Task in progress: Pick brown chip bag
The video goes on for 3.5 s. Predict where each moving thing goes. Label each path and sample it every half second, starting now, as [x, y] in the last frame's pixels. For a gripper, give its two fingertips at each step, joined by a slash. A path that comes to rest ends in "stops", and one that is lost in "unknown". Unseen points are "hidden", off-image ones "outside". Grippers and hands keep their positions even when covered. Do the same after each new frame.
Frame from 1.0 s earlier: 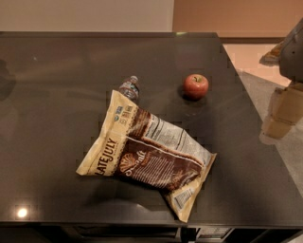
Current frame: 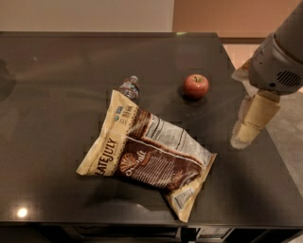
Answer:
brown chip bag: [149, 151] [149, 151] [149, 151] [149, 151] [149, 149] [152, 133] [160, 113] [165, 98]
robot gripper: [233, 77]/[236, 146] [207, 95]/[211, 163] [186, 112]/[192, 181] [180, 122]/[185, 187] [179, 131]/[178, 181] [180, 137]/[178, 162] [188, 127]/[187, 139] [195, 114]/[194, 123]

